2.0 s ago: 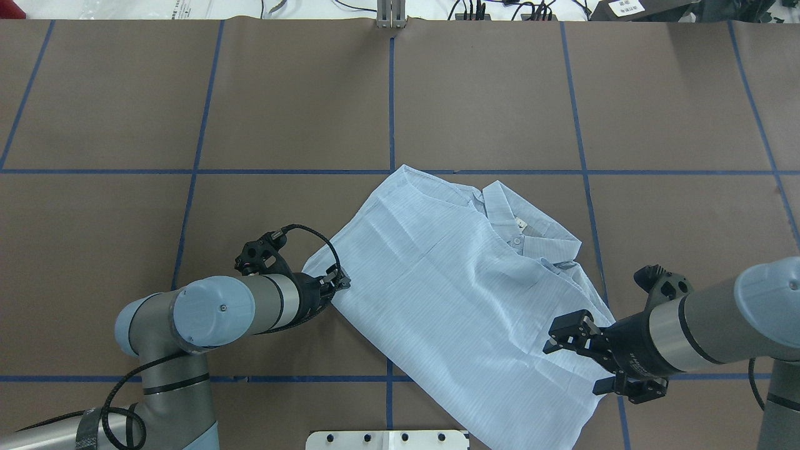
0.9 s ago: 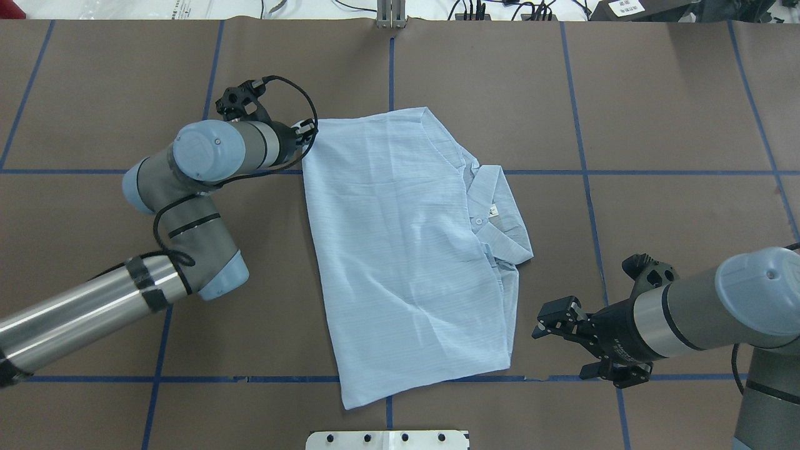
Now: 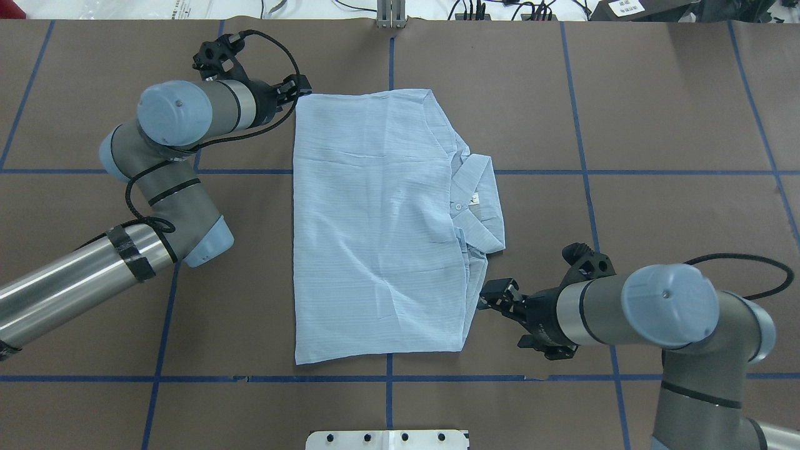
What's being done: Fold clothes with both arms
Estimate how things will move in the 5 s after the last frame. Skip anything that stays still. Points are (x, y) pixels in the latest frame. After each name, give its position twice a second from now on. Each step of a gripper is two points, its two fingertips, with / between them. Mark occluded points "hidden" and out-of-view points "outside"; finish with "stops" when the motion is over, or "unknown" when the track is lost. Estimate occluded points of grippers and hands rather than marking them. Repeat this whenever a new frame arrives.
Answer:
robot's left gripper: (282, 104)/(309, 88) (279, 110)/(306, 95) (280, 113)/(307, 97) (282, 115)/(308, 99) (282, 115)/(308, 99) (283, 117)/(309, 99) (282, 174)/(305, 154) (283, 276)/(307, 255) (290, 334)/(315, 312) (296, 343)/(316, 325) (297, 346)/(316, 331)
robot's right gripper: (482, 306)/(520, 340) (444, 311)/(477, 349) (430, 316)/(460, 355) (428, 316)/(457, 353) (437, 328)/(448, 343) (440, 333)/(440, 334) stops

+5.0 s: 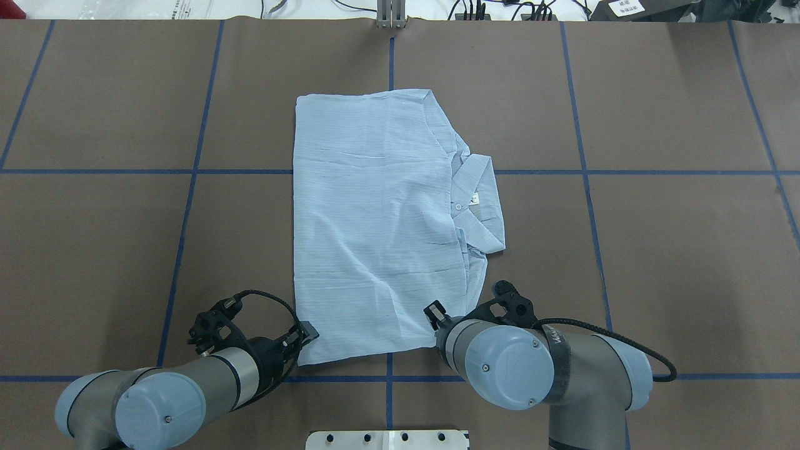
light blue collared shirt: (386, 225) (386, 225) (386, 225) (386, 225) (386, 225) (388, 225) (390, 215) (389, 194) (388, 187) (386, 179) (385, 171)
robot's left gripper: (298, 346)/(316, 330) (295, 354)/(317, 335) (295, 363)/(318, 343) (299, 368)/(317, 352) (311, 359)/(311, 359) (317, 355)/(317, 355) (316, 310)/(316, 310) (312, 214)/(312, 214) (314, 169)/(314, 169) (304, 115)/(304, 115) (293, 104)/(294, 104)
robot's right gripper: (442, 332)/(442, 333) (442, 332)/(442, 333) (441, 332)/(442, 333) (441, 332)/(442, 333) (442, 331)/(442, 332) (447, 328)/(447, 328) (462, 285)/(462, 286) (452, 203)/(453, 204) (442, 162)/(442, 162) (423, 111)/(423, 112) (425, 106)/(426, 108)

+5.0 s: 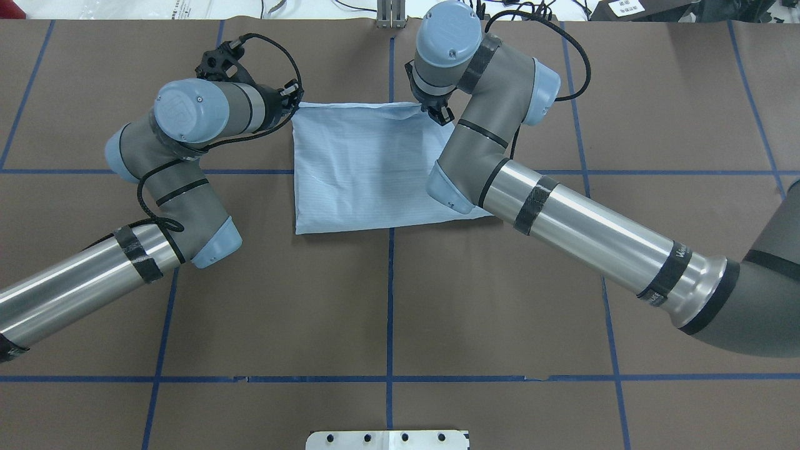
robot's left gripper: (294, 105)/(294, 104) (268, 101)/(290, 87) (210, 83)/(249, 75) (79, 55)/(119, 65) outside outside outside outside outside outside outside
robot's right gripper: (425, 106)/(425, 107) (446, 84)/(468, 108) (541, 65)/(579, 85) (680, 48)/(729, 51) outside outside outside outside stops

